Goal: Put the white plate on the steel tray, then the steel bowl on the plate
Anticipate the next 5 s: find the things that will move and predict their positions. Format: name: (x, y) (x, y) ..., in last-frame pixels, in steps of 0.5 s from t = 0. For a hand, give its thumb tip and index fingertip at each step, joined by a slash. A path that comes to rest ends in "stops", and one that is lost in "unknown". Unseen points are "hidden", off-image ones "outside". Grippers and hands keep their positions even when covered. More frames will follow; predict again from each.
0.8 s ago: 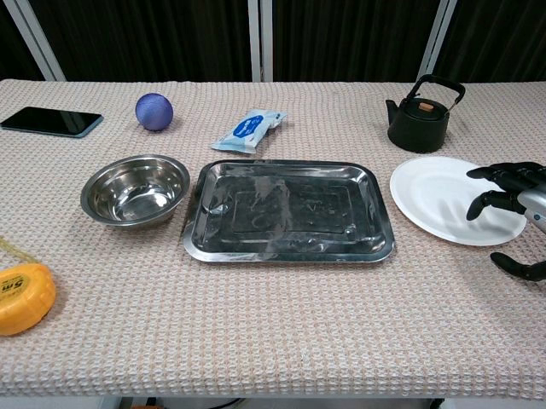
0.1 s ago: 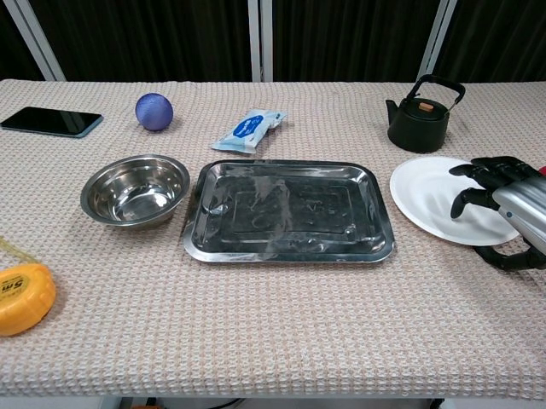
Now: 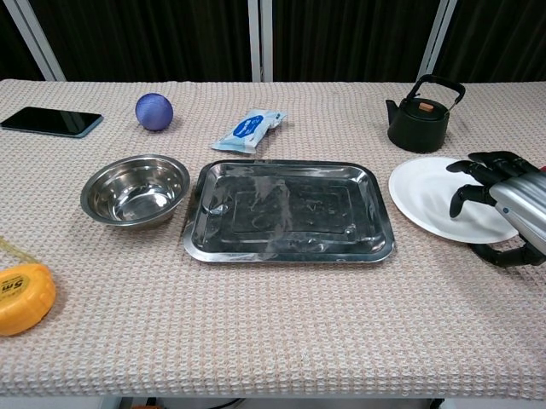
white plate: (456, 199) (451, 186) (433, 142) (332, 153) (292, 176) (294, 198) (296, 209) (300, 215) stops
right robot hand: (467, 241)/(452, 216) (466, 216)/(462, 207) (456, 147)/(453, 141) (355, 153)/(351, 148) (316, 189)/(311, 183) (314, 230)/(310, 219) (311, 253)/(286, 174) (342, 253)/(295, 146) (397, 217)/(351, 104) outside outside

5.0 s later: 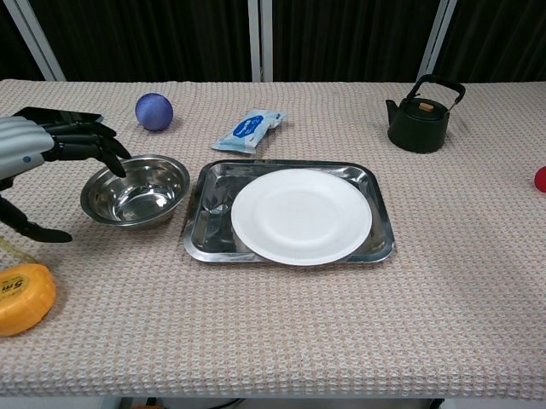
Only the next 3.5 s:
steel bowl: (136, 192) (132, 184) (130, 176) (195, 164) (286, 179) (309, 183) (326, 192) (326, 192)
left robot hand: (71, 239)/(123, 176) (89, 228)/(113, 195) (103, 218)/(105, 209) (156, 209)/(162, 201) (243, 210)/(249, 203) (268, 209)/(273, 203) (264, 215)/(323, 176) (73, 139)/(111, 51)

